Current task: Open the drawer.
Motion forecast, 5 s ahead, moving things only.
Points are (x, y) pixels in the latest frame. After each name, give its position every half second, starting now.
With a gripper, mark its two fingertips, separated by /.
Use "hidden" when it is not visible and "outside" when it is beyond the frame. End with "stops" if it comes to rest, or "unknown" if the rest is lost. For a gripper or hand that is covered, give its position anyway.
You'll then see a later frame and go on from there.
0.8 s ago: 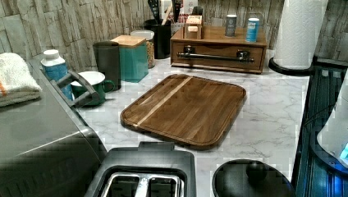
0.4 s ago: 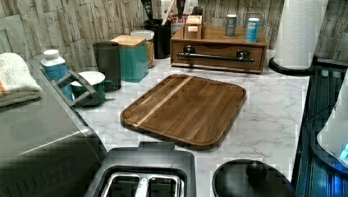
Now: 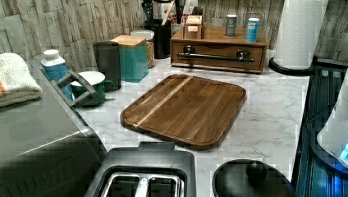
black robot gripper: (152, 25)/(179, 23) (167, 42)/(184, 39) (184, 55)/(192, 50) (192, 53)/(198, 47) (191, 53)/(196, 47) (198, 54)/(201, 49) (203, 55)/(206, 51) (207, 56)/(209, 52) (204, 58)/(207, 54) (204, 64)/(206, 61) (204, 70)/(206, 67)

